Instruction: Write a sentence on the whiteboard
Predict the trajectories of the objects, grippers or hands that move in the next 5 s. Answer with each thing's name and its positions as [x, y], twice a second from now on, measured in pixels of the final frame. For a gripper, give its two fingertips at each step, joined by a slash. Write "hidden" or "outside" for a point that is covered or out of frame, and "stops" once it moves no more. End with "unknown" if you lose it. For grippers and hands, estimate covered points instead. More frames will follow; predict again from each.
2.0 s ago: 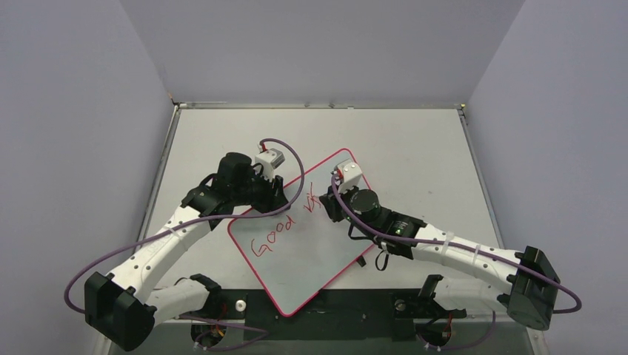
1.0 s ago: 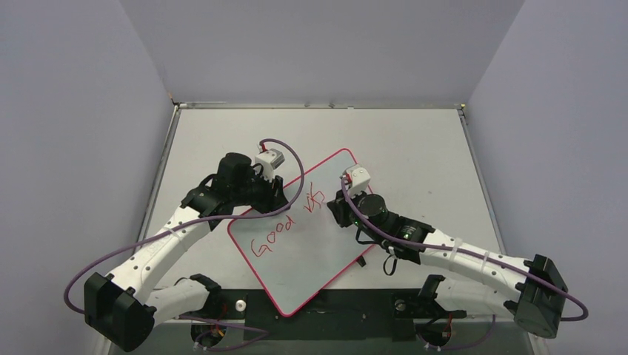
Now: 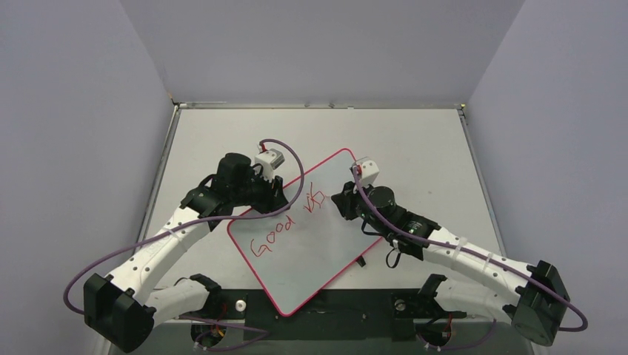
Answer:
marker pen: [338, 199] [340, 192] [335, 187] [334, 194] [341, 193] [346, 183] [347, 178] [346, 178] [343, 179] stops
robot's right gripper: [334, 196]/[337, 195] [336, 189]/[339, 188] [330, 185]/[332, 184] [328, 192]/[331, 191] [338, 195]/[341, 194] [343, 176]/[346, 175] [341, 176]/[345, 175] [342, 174]/[345, 173] [340, 176]/[343, 175] [336, 178]/[339, 177] [334, 183]/[337, 182]

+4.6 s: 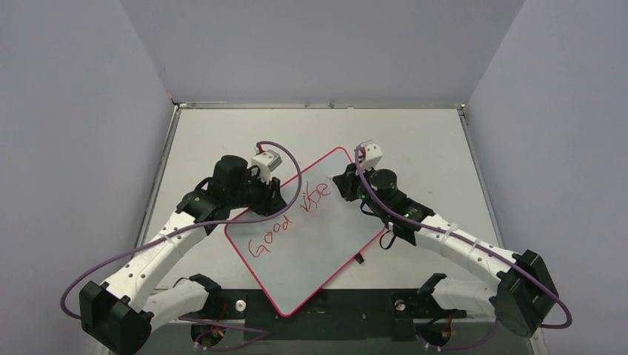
marker pen: [339, 180] [342, 183] [345, 185] [345, 188] [344, 192] [346, 189] [326, 217] [305, 245] [285, 272] [281, 274] [278, 273]
robot's right gripper: [334, 178]/[337, 177] [335, 183]/[338, 182] [341, 183]/[344, 182] [344, 186]/[347, 185] [341, 190]/[344, 189] [340, 187]/[343, 186] [335, 195]/[338, 193] [306, 237]/[308, 234] [280, 270]/[283, 266] [275, 270]/[277, 267] [273, 270]/[275, 267]

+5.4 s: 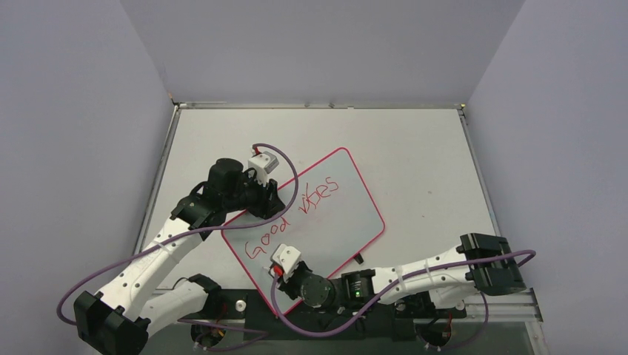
marker pen: [276, 273] [273, 277] [272, 281] [276, 282] [280, 282] [281, 285] [280, 288] [275, 289] [273, 288] [276, 281] [278, 275]
robot's right gripper: [270, 271]/[273, 268] [266, 277]/[269, 273] [266, 281]/[268, 277] [271, 277]/[273, 274] [275, 276]/[278, 273] [278, 281]/[281, 278] [279, 283]/[282, 280] [273, 288]/[275, 284] [270, 287]/[272, 283] [275, 268]/[277, 265] [278, 265]/[280, 262]

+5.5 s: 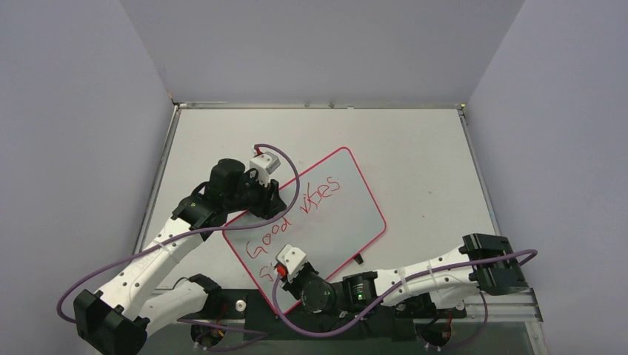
marker pen: [281, 270] [284, 275] [288, 275] [289, 269] [289, 262] [289, 260] [289, 260] [294, 259] [299, 258] [304, 255] [306, 247]
robot's right gripper: [278, 268]/[281, 265] [281, 274]/[283, 271] [286, 275]/[289, 272] [288, 263]/[290, 260] [288, 259]/[290, 256] [287, 257]/[290, 254] [287, 257]/[290, 254] [288, 263]/[291, 260] [294, 264]/[297, 261] [303, 249]/[306, 246] [308, 234]/[311, 231]

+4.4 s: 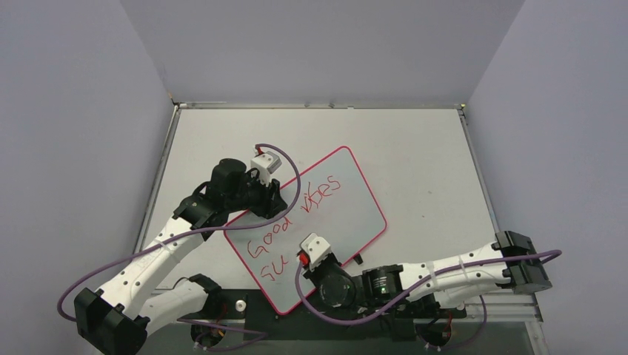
marker pen: [303, 257] [306, 249] [309, 241] [305, 241] [303, 247] [302, 258] [299, 270] [300, 273] [299, 267] [301, 256] [308, 246]
robot's right gripper: [302, 254]/[305, 251] [307, 234]/[310, 232] [307, 235]/[309, 232] [300, 237]/[303, 235] [298, 245]/[301, 242] [294, 250]/[297, 248] [294, 267]/[297, 264] [296, 270]/[298, 267] [295, 263]/[298, 260] [295, 252]/[298, 250] [304, 243]/[307, 240]

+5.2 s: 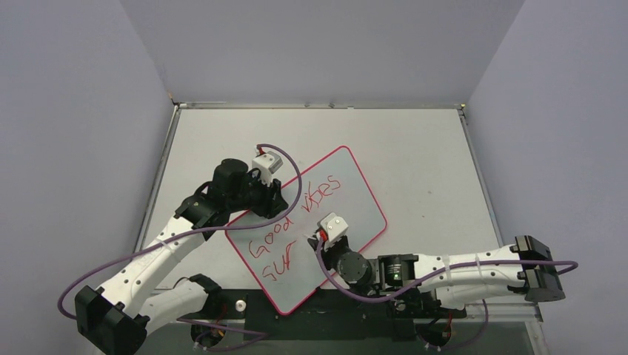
marker pen: [314, 242] [311, 243] [308, 245] [307, 248] [309, 255] [310, 257] [310, 251] [313, 244] [328, 230] [340, 222] [339, 229]
robot's right gripper: [310, 238]/[313, 236] [310, 236]/[313, 234] [304, 242]/[307, 239] [302, 241]/[305, 239] [306, 254]/[309, 252] [307, 254]/[310, 251] [308, 247]/[311, 244] [308, 241]/[311, 239] [326, 223]/[329, 221] [338, 217]/[341, 215] [332, 226]/[335, 224]

